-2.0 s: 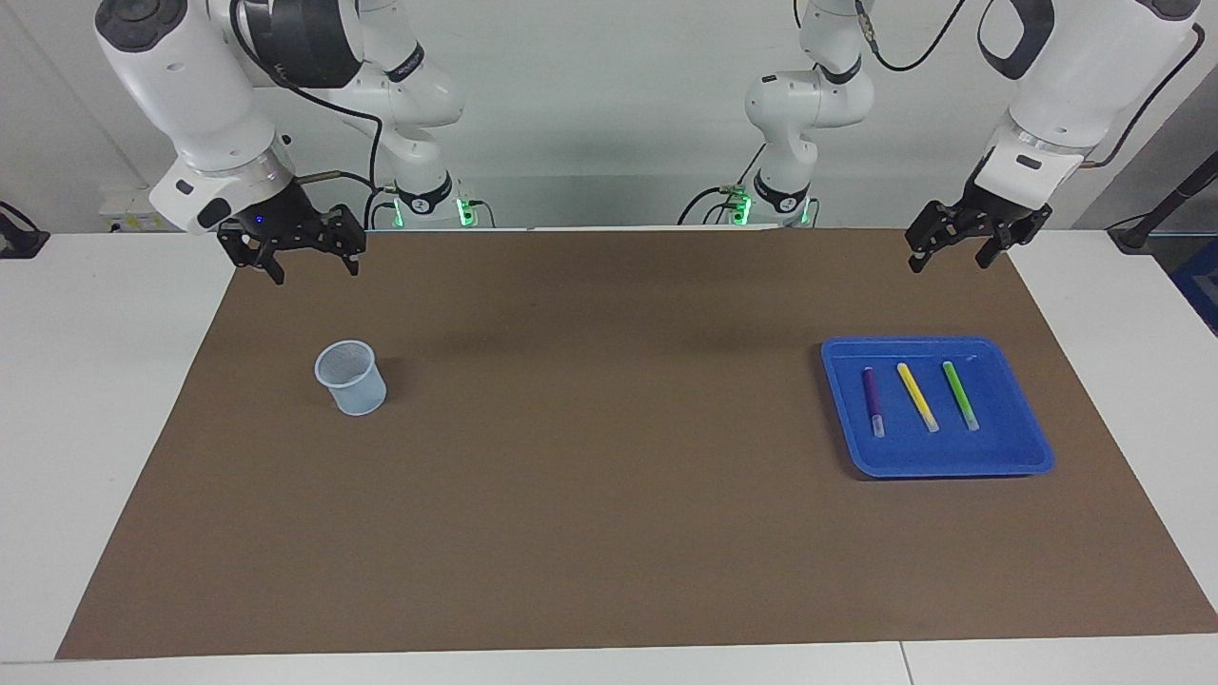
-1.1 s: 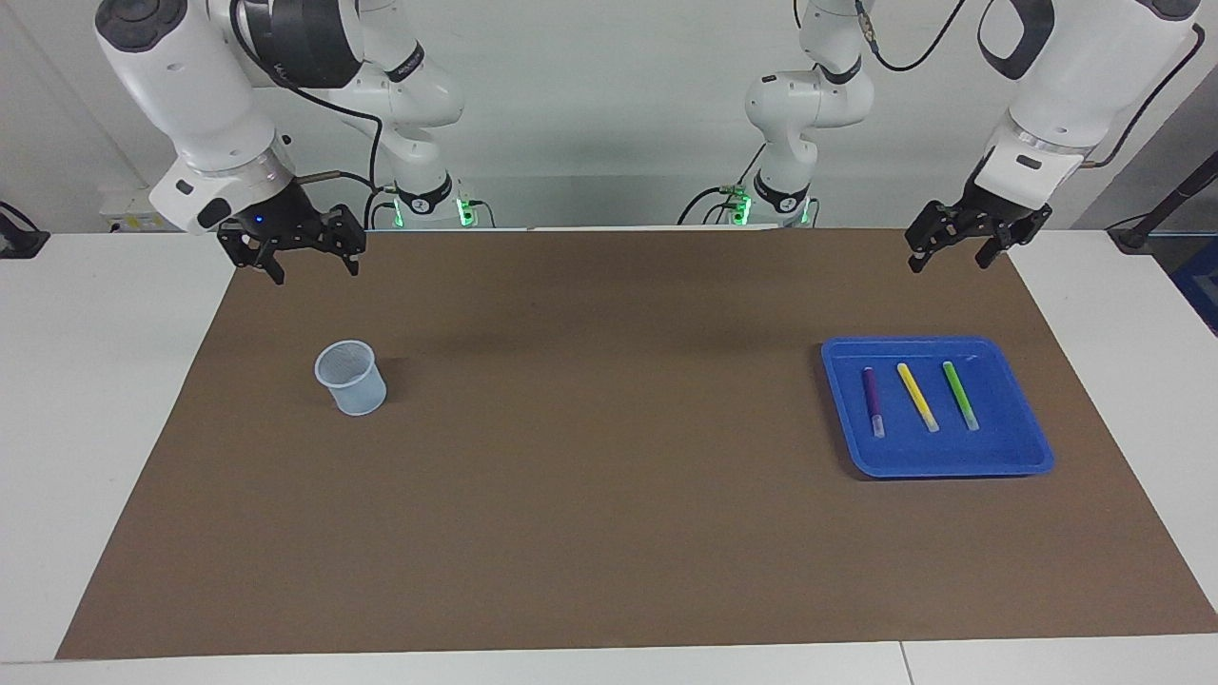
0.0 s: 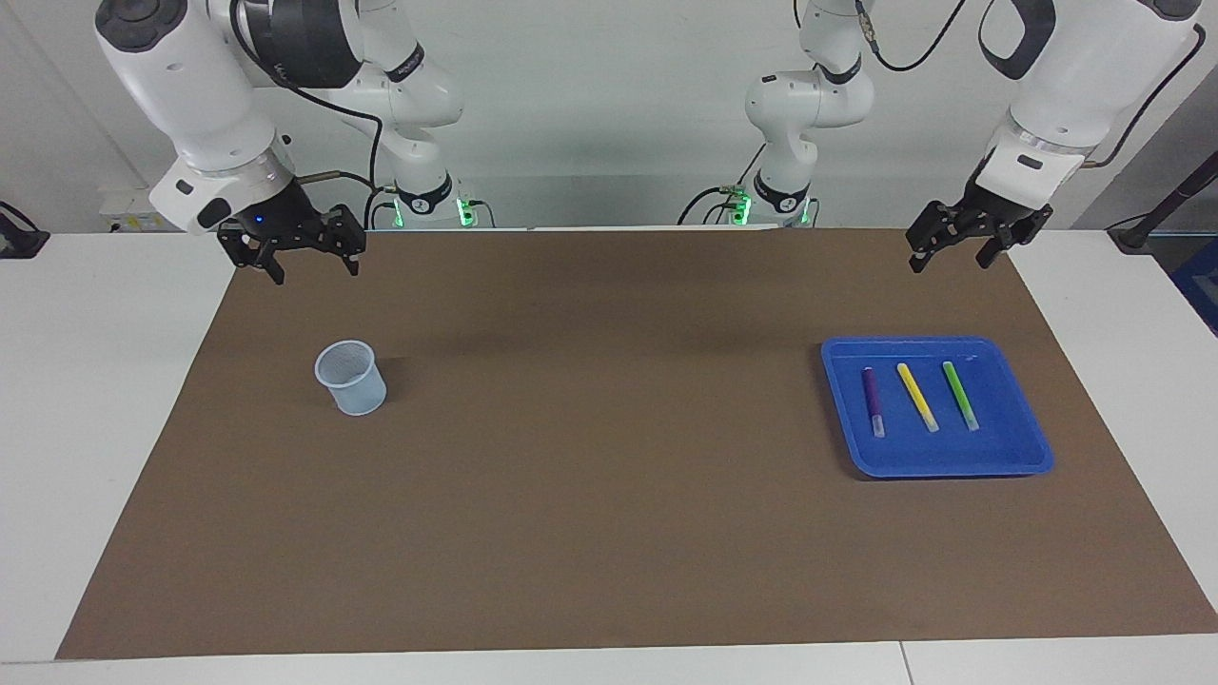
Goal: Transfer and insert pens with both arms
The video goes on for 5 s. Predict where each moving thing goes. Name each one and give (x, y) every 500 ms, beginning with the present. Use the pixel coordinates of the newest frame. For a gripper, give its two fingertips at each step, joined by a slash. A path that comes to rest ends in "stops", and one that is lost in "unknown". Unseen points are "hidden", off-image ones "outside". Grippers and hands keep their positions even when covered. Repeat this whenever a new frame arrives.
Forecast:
robot's left gripper: (920, 267)/(982, 262) (926, 267)/(987, 262) (928, 269)/(988, 262) (929, 271)/(989, 263) (920, 287)/(977, 280) (911, 313)/(965, 306) (899, 343)/(950, 336) (891, 371)/(940, 364) (875, 391)/(921, 385) (859, 396)/(902, 391) (857, 402)/(899, 397)

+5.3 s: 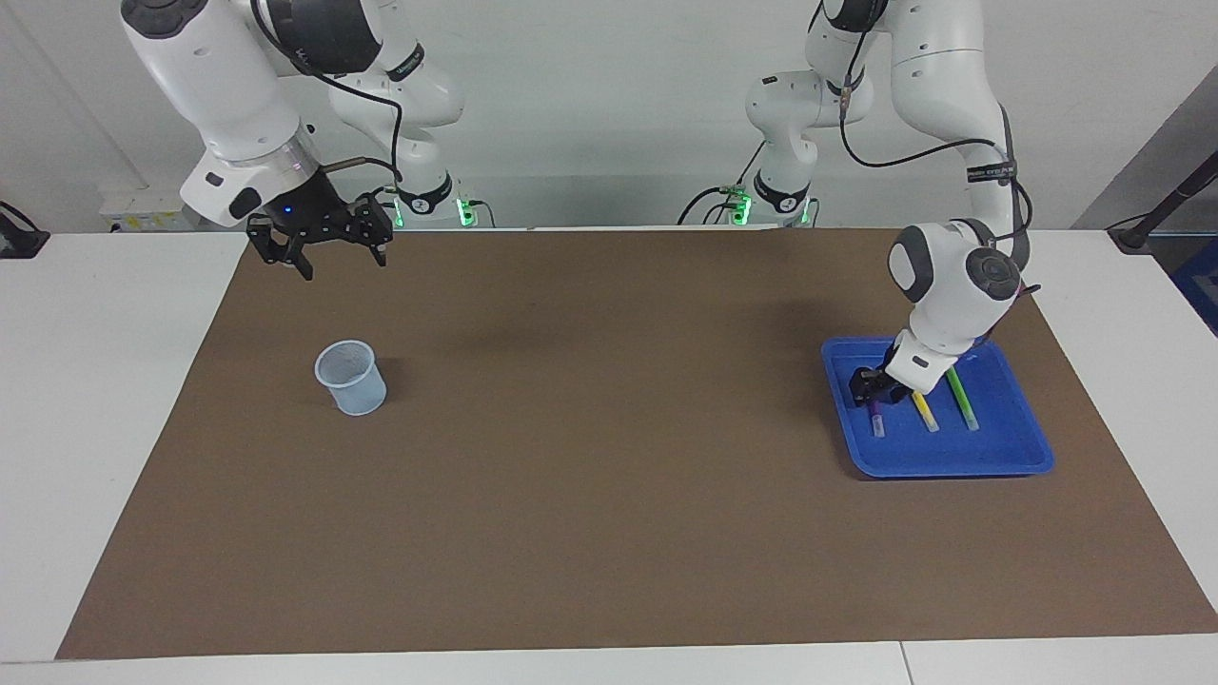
purple pen: (874, 401) (874, 401) (874, 403) (874, 403) (890, 400) (902, 392) (899, 374) (897, 347) (833, 329) (797, 319) (782, 309)
robot's left gripper: (858, 405)/(894, 401) (861, 407)/(888, 404) (867, 408)/(877, 407) (867, 408)/(876, 407) (883, 406)/(893, 404) (899, 399)/(907, 396) (900, 384)/(904, 377) (903, 355)/(903, 347) (837, 338)/(835, 329) (801, 327)/(798, 318) (783, 317)/(780, 308)
robot's right gripper: (313, 275)/(380, 262) (350, 289)/(412, 273) (400, 312)/(459, 293) (482, 315)/(537, 302) (489, 316)/(543, 304) (503, 315)/(556, 303) (532, 325)/(580, 317) (572, 316)/(611, 315) (596, 309)/(633, 308) (622, 303)/(654, 300) (663, 290)/(695, 286)

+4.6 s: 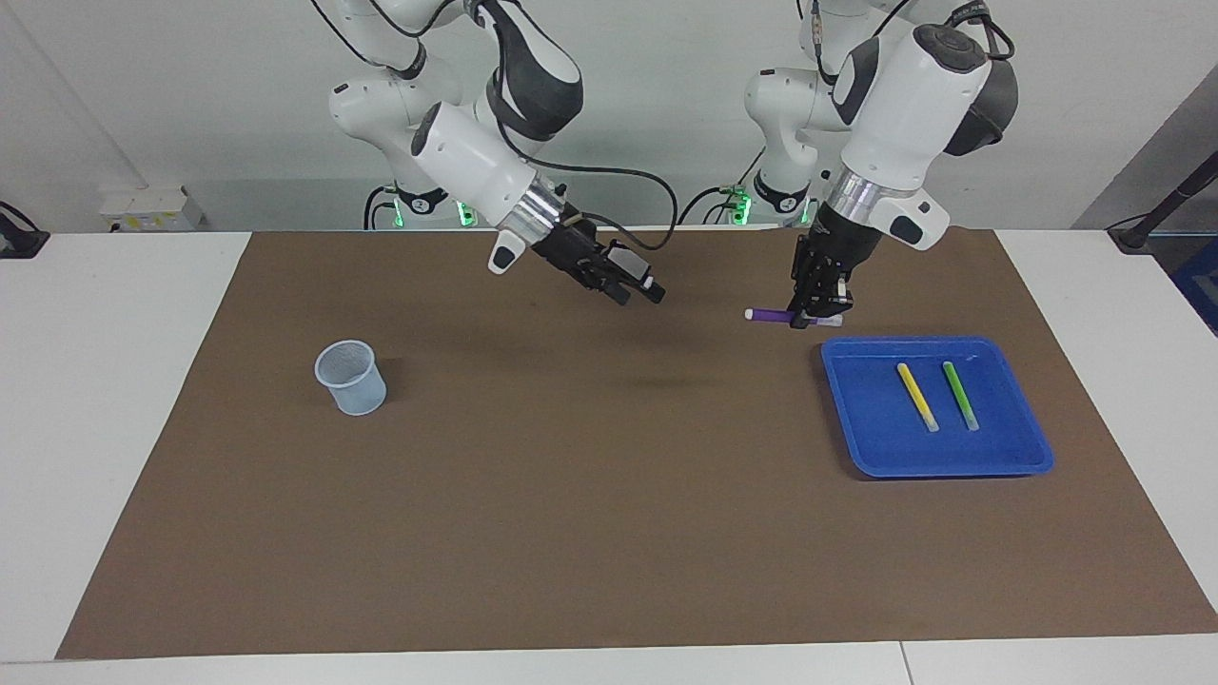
purple pen: (794, 318) (780, 308) (771, 299) (769, 293) stops
robot's left gripper: (799, 326)/(795, 317) (782, 315)/(778, 307) (778, 308)/(774, 299) (775, 301)/(772, 292) (775, 299)/(772, 291) (775, 298)/(772, 290) (776, 298)/(773, 289) (777, 296)/(774, 288) (777, 296)/(774, 288) (780, 304)/(770, 275) (781, 305)/(771, 269)
robot's right gripper: (629, 301)/(661, 299) (664, 290)/(696, 286) (696, 289)/(729, 283) (721, 295)/(752, 289) (728, 297)/(751, 293) (731, 297)/(750, 294) stops

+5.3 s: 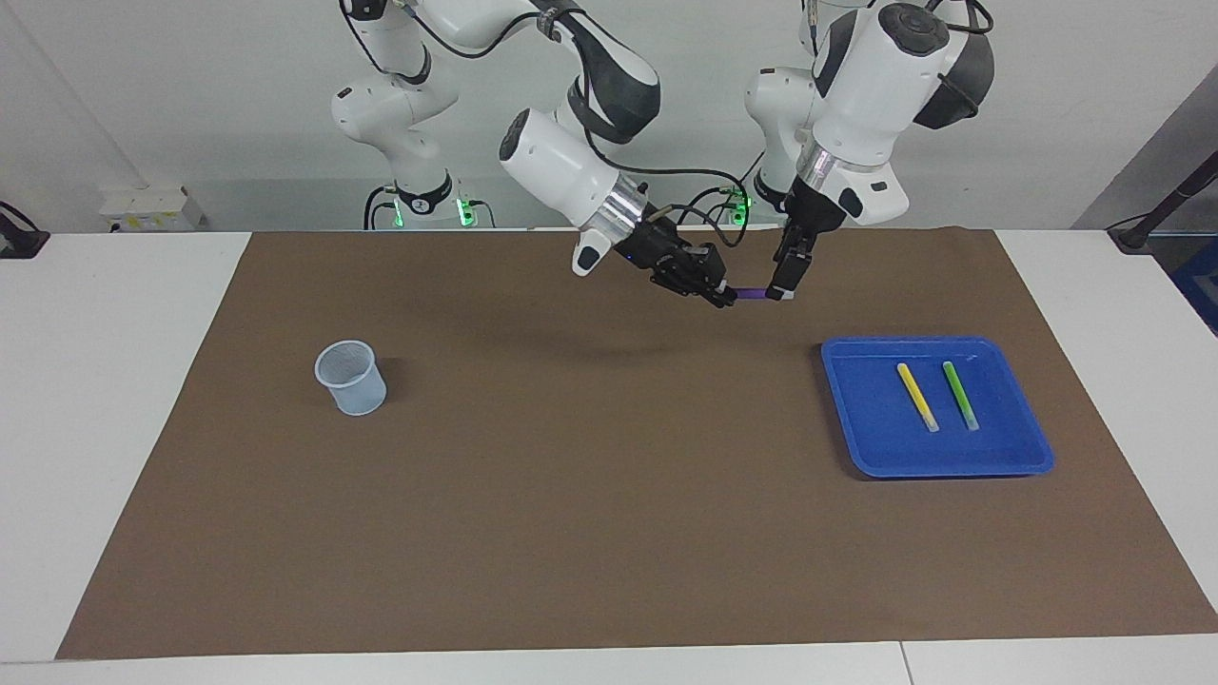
purple pen: (754, 293) (649, 308) (505, 308) (405, 315) (353, 348) (347, 355) (349, 363) (353, 373) stops
robot's left gripper: (775, 296)/(781, 263) (800, 284)/(824, 258) (864, 277)/(899, 265) (886, 291)/(924, 284) (898, 319)/(935, 314) (908, 347)/(944, 342) (911, 374)/(947, 370) (907, 395)/(943, 390) (906, 403)/(938, 399) stops
robot's right gripper: (726, 304)/(734, 302) (643, 325)/(653, 322) (508, 322)/(519, 317) (396, 328)/(407, 321) (361, 362)/(371, 354) (351, 366)/(361, 358) (347, 368)/(368, 352) (337, 364)/(384, 329) (354, 352)/(406, 319) stops

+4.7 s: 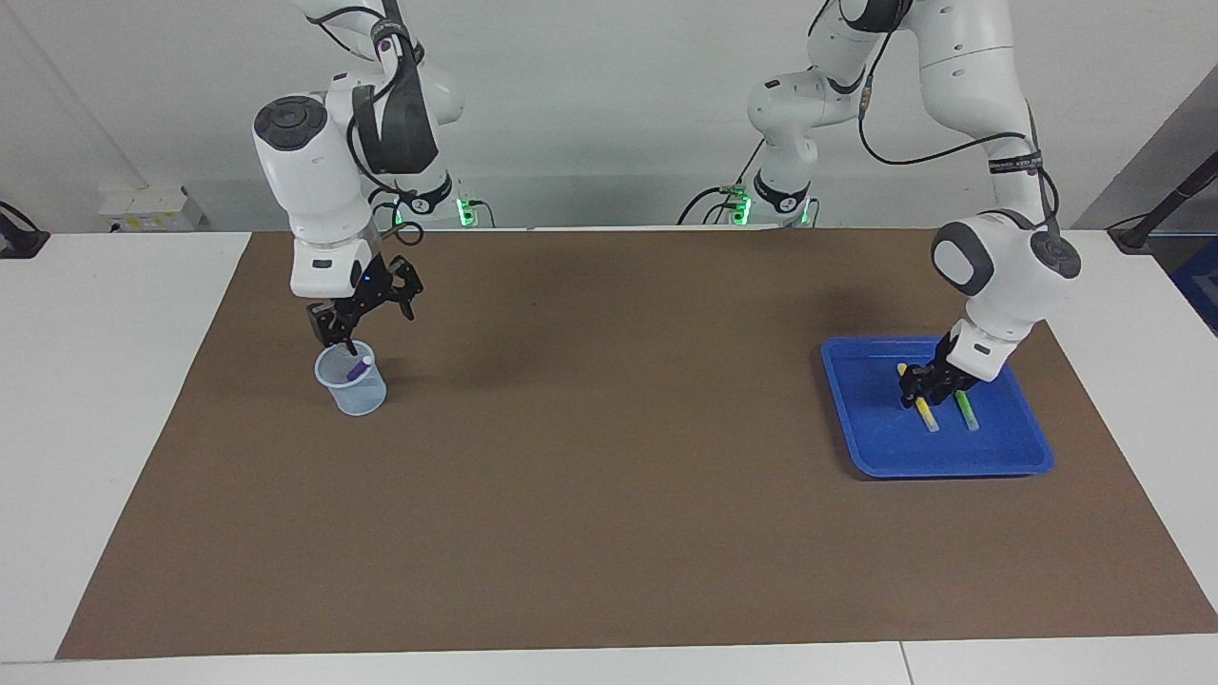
yellow pen: (917, 398) (917, 398) (919, 398) (917, 397) (910, 386) (905, 375) (911, 359) (894, 336) (847, 317) (800, 294) (766, 278)
robot's left gripper: (907, 406)/(935, 402) (910, 408)/(934, 405) (920, 409)/(928, 408) (918, 410)/(926, 409) (920, 404)/(927, 401) (910, 388)/(915, 384) (923, 371)/(924, 365) (909, 347)/(907, 340) (858, 329)/(856, 323) (810, 302)/(807, 294) (779, 287)/(777, 280)
robot's right gripper: (355, 351)/(407, 319) (366, 350)/(417, 318) (372, 348)/(425, 317) (382, 344)/(436, 316) (399, 340)/(454, 314) (429, 330)/(483, 310) (475, 316)/(525, 299) (515, 313)/(560, 296) (565, 298)/(605, 288) (622, 295)/(657, 287) (661, 276)/(692, 274)

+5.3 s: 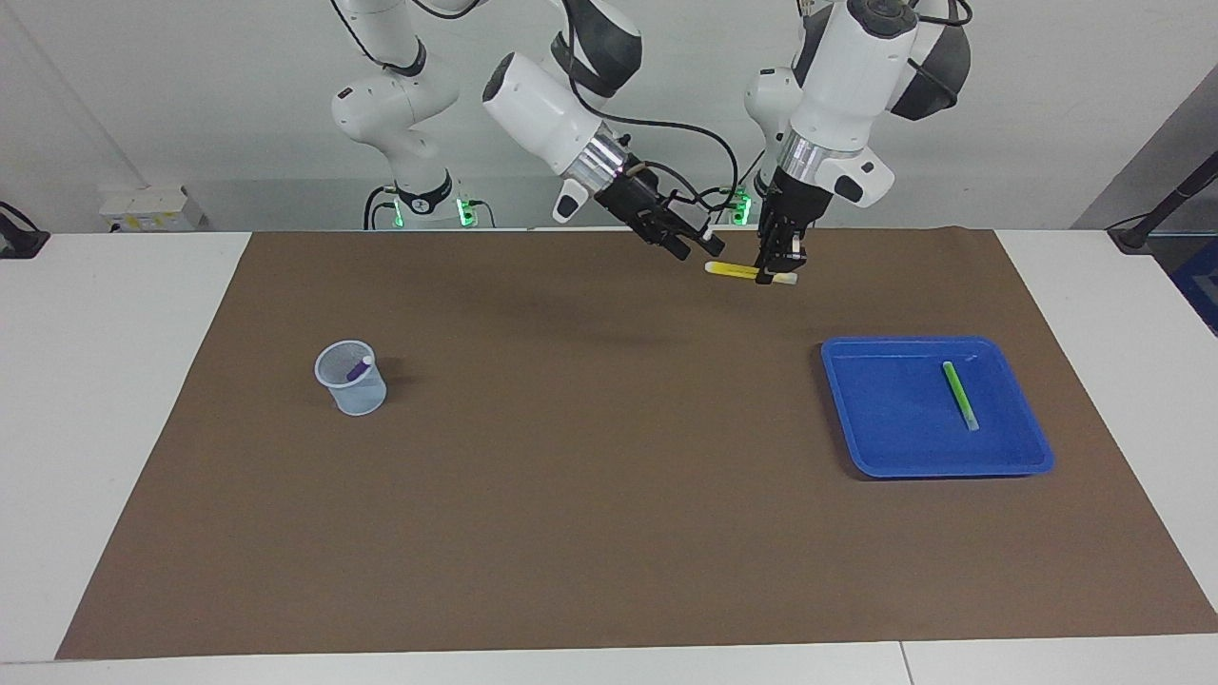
yellow pen: (752, 272) (738, 266) (738, 264) (738, 263) (738, 263) (738, 263) (738, 263) (728, 268) (686, 284) (601, 299) (546, 301)
robot's left gripper: (764, 282)/(761, 274) (750, 276)/(748, 268) (751, 273)/(749, 266) (752, 272)/(750, 265) (752, 272)/(750, 265) (752, 272)/(750, 265) (753, 272)/(750, 264) (755, 277)/(751, 254) (760, 280)/(754, 239) (756, 274)/(771, 237) (788, 269)/(823, 242)
robot's right gripper: (688, 257)/(720, 253) (703, 259)/(733, 255) (707, 265)/(730, 263) (715, 266)/(727, 265) (719, 265)/(726, 264) (719, 265)/(727, 264) (719, 265)/(727, 264) (712, 271)/(720, 270) (674, 289)/(683, 286) (600, 306)/(611, 302) (477, 309)/(488, 303)

